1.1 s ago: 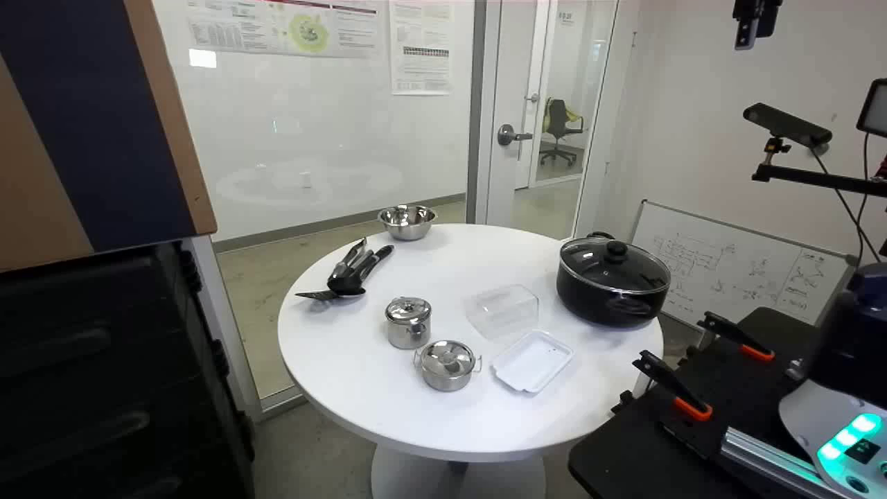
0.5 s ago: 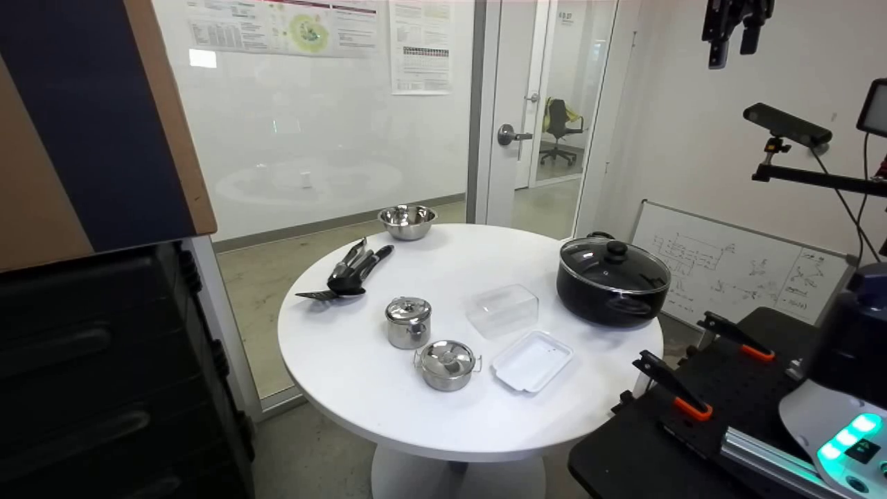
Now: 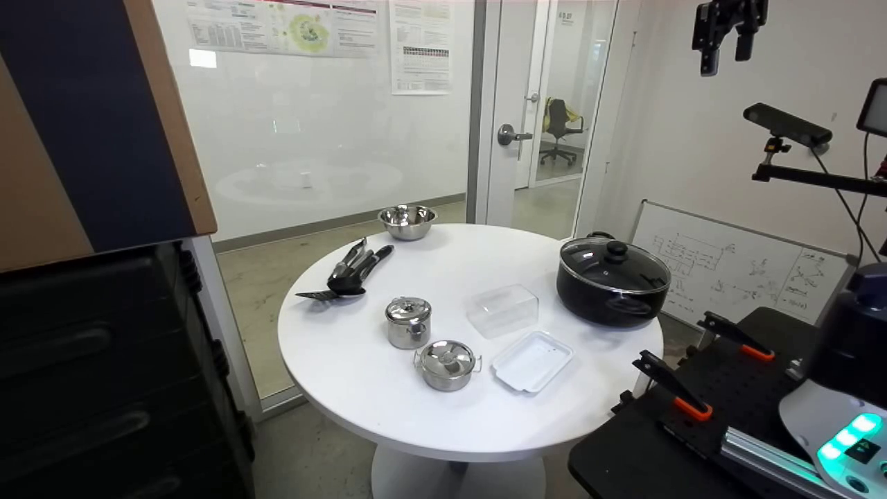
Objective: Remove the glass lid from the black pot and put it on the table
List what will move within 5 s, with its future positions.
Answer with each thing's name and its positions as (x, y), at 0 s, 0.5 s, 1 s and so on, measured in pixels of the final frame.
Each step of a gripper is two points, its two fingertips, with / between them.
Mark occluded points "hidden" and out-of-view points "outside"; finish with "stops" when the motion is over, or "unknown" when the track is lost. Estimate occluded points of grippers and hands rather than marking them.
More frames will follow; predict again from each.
gripper: (741, 59)/(709, 75) (687, 104)/(650, 109) (646, 148)/(608, 147) (659, 180)/(620, 183) (660, 182)/(620, 186) (655, 197)/(615, 202) (647, 221)/(608, 227) (641, 234)/(604, 240) (637, 240)/(602, 246) (629, 250)/(607, 254) (627, 249)/(609, 253)

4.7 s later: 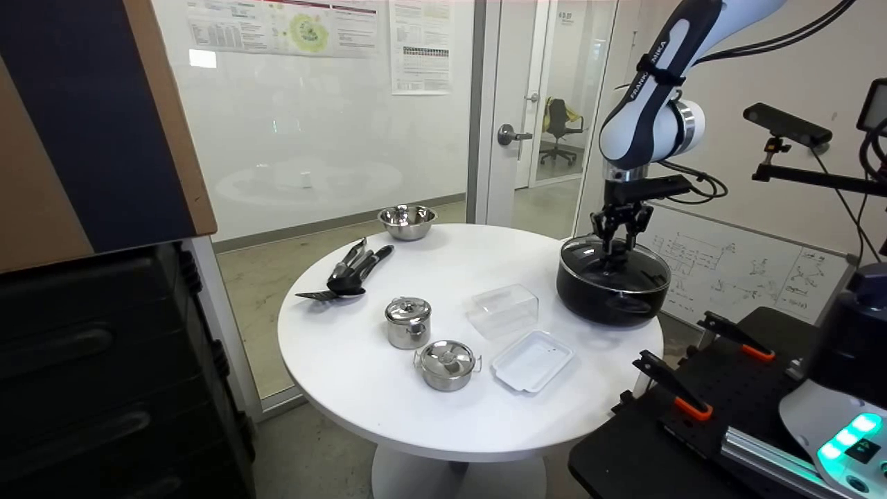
glass pot lid with black knob: (614, 263) (613, 262) (593, 245) (569, 224) (536, 211) (538, 223) (529, 236) (515, 243) (504, 252) (495, 261) (499, 268)
gripper: (627, 249)/(609, 253) (627, 249)/(608, 253) (617, 227)/(600, 231) (582, 208)/(564, 212) (549, 195)/(532, 199) (552, 206)/(535, 210) (543, 227)/(526, 231) (521, 224)/(504, 227) (504, 237)/(487, 239) (506, 250)/(490, 253) (513, 258)/(496, 262)

